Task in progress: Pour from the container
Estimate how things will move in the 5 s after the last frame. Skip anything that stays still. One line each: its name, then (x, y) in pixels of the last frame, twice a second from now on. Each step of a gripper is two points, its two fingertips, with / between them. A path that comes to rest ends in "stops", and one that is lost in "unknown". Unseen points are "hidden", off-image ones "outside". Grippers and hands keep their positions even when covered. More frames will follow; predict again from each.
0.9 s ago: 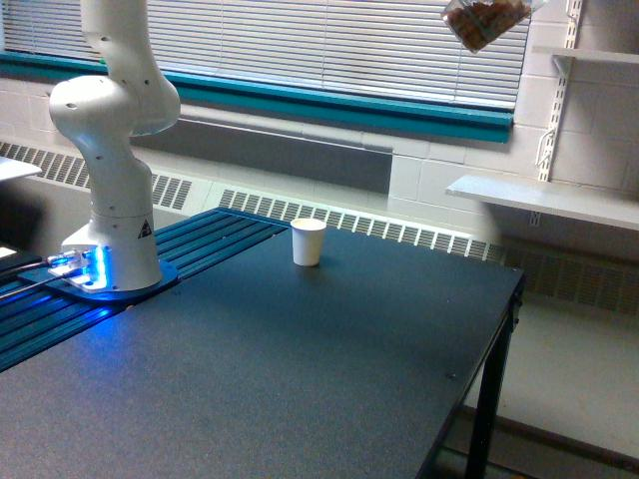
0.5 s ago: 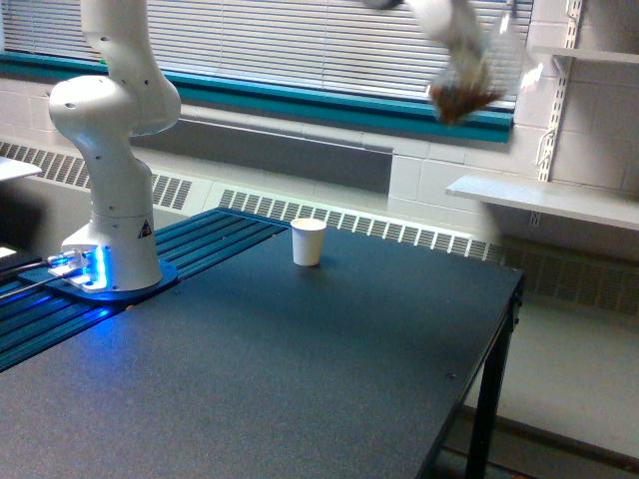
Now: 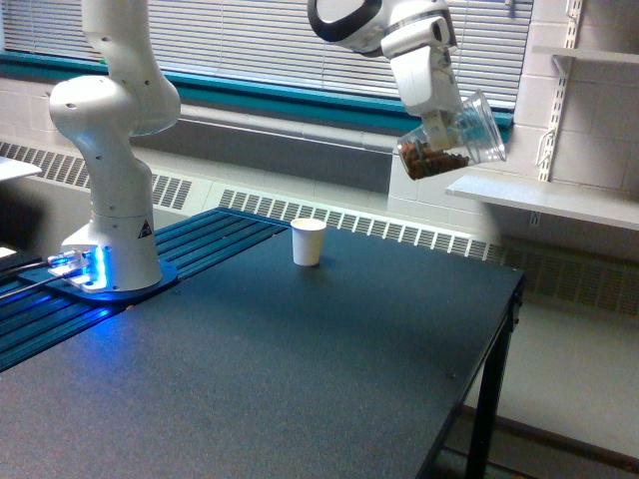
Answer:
clear plastic cup: (452, 138) (431, 127) (407, 132) (384, 137) (367, 143) (358, 147) (346, 152) (330, 153) (307, 163) (289, 171) (280, 179)
brown food pieces: (429, 162) (409, 151) (388, 153) (367, 156) (352, 160) (345, 163) (335, 167) (319, 168) (295, 177) (277, 184) (268, 191)
gripper: (444, 150)/(445, 150) (425, 137)/(426, 138) (400, 142)/(401, 142) (382, 144)/(382, 145) (363, 150)/(363, 150) (356, 153)/(355, 153) (347, 157)/(346, 158) (331, 158)/(330, 158) (308, 167)/(307, 167) (290, 175)/(290, 175) (282, 182)/(281, 182)

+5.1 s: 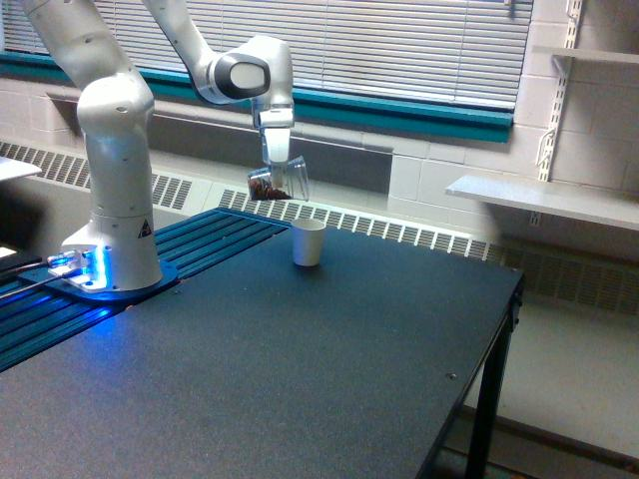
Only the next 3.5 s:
clear plastic cup: (279, 181) (276, 189) (277, 196) (281, 203) (285, 208) (289, 208) (292, 208) (295, 208)
brown food pieces: (267, 193) (264, 200) (268, 208) (275, 214) (283, 221) (293, 227) (303, 233) (310, 237)
gripper: (280, 184)/(280, 183) (275, 191)/(275, 191) (275, 199)/(274, 198) (280, 204)/(279, 203) (284, 211)/(283, 210) (294, 210)/(293, 209) stops

